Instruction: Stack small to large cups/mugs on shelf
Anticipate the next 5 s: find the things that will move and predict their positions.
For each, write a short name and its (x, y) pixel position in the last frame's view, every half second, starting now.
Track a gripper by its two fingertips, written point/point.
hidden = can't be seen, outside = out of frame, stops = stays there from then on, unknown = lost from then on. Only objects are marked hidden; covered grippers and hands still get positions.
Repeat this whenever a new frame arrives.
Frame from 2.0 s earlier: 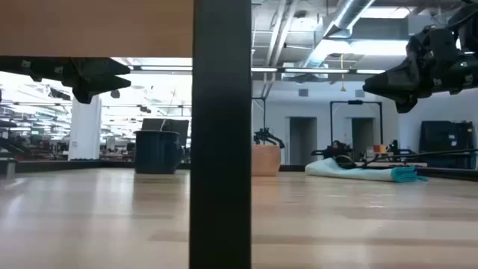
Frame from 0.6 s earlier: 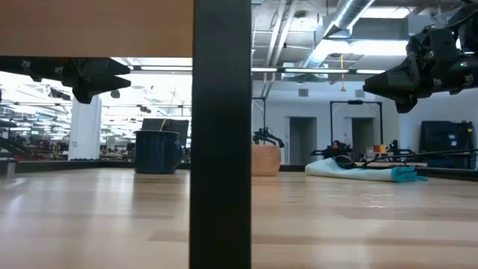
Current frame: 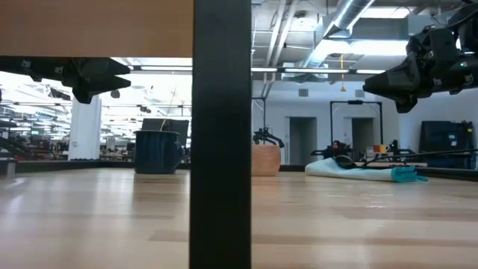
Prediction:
robot's right gripper: (365, 82)/(363, 88) (365, 82)/(363, 89) (365, 82)/(363, 89) (365, 82)/(363, 89) (362, 68)/(361, 77) (362, 64)/(361, 76) (365, 46)/(365, 64) outside/(356, 15) (308, 13)/(313, 24) (288, 57)/(297, 64) (273, 74)/(282, 80)

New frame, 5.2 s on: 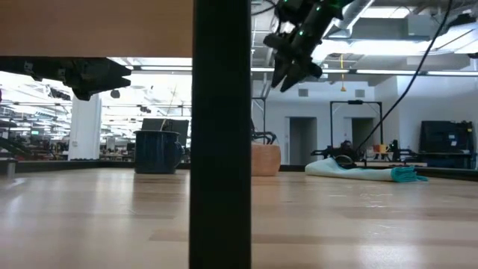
pink cup: (261, 160) (261, 160) (261, 160) (261, 160) (260, 160) (260, 160) (262, 157) (264, 153) (263, 136) (255, 85) (246, 34)
robot's right gripper: (272, 87)/(281, 92) (271, 117)/(280, 120) (269, 130)/(278, 133) (264, 134)/(274, 137) (264, 149)/(274, 151) (266, 149)/(272, 151) (268, 150)/(270, 150) (269, 150)/(270, 150) (268, 130)/(269, 131) (259, 86)/(260, 86) (254, 37)/(254, 38)

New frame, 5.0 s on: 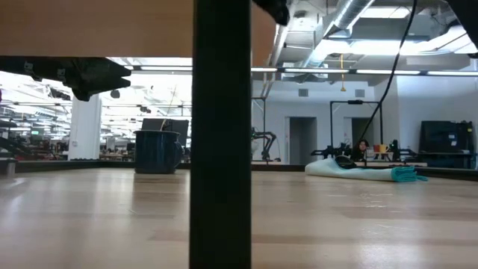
robot's right gripper: (254, 37)/(254, 38) outside outside outside outside outside outside outside outside outside outside

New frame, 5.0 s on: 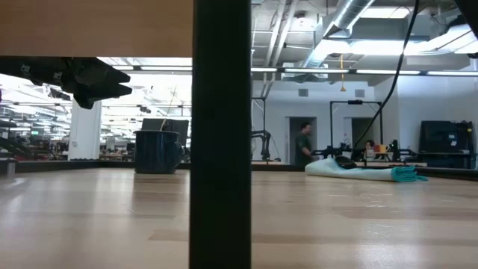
robot's right gripper: outside outside outside outside outside outside outside outside outside outside (246, 9)/(250, 19)

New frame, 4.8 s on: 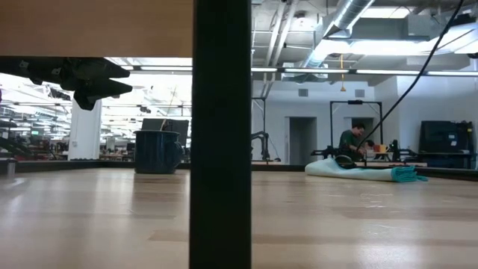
robot's left gripper: (135, 85)/(133, 72) (135, 87)/(135, 75) (134, 88)/(136, 78) (133, 88)/(136, 79) (132, 89)/(136, 80) (135, 77)/(138, 67) (125, 59)/(132, 51) (139, 69)/(150, 65) (151, 89)/(162, 87) (150, 110)/(161, 109) (140, 127)/(150, 129)
robot's right gripper: outside (267, 3)/(271, 15) outside/(309, 11) (330, 22)/(332, 37) (330, 41)/(333, 56) (323, 42)/(326, 57) stops

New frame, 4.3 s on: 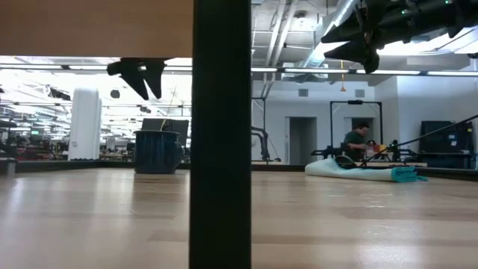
dark blue mug: (158, 152) (158, 152) (158, 152) (158, 152) (158, 152) (158, 152) (159, 152) (157, 136) (161, 89) hidden hidden
robot's left gripper: (149, 98)/(160, 97) (141, 124)/(151, 126) (147, 129)/(157, 129) (145, 141)/(154, 143) (147, 142)/(152, 143) (151, 141)/(151, 141) (152, 142)/(153, 142) (155, 127)/(155, 127) (149, 83)/(149, 83) (162, 19)/(162, 18) outside
robot's right gripper: (322, 40)/(324, 55) (322, 40)/(324, 55) (322, 40)/(324, 55) (322, 40)/(324, 55) (322, 40)/(324, 55) (322, 40)/(324, 55) (322, 40)/(324, 55) (322, 42)/(324, 56) (322, 46)/(325, 60) (323, 54)/(327, 66) (322, 50)/(327, 65)

